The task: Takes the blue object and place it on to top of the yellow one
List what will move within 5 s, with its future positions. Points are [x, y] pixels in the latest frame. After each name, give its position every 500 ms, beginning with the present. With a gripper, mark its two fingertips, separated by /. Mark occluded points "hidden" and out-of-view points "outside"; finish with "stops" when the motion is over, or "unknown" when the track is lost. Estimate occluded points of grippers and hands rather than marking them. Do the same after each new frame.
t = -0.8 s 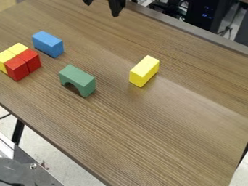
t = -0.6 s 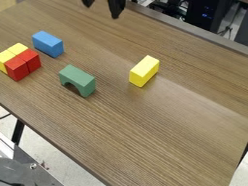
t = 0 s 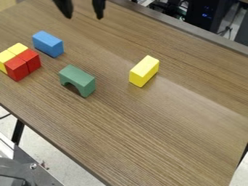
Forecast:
blue rectangular block: [48, 44] [48, 44] [48, 44] [48, 44] [48, 44] [49, 44] [52, 44] [64, 33] [82, 29] [118, 39] [149, 51]
black robot gripper: [69, 18]/[100, 19] [52, 24]/[83, 20] [47, 33]/[76, 28] [42, 42]/[70, 36] [43, 47]/[68, 40] [44, 49]/[65, 42] [45, 50]/[62, 44] [57, 40]/[75, 31] [78, 36]/[94, 25] [119, 46]/[132, 33] [153, 60]/[165, 47]

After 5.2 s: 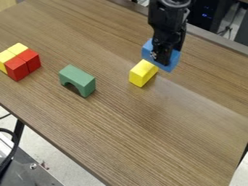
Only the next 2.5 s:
blue rectangular block: [161, 55] [158, 58] [153, 57] [152, 53] [152, 54] [152, 55]
black robot gripper: [165, 65]/[177, 52] [162, 69]/[173, 56] [157, 67]/[169, 55] [156, 62]/[167, 50] [156, 63]/[167, 51] [156, 65]/[167, 52]

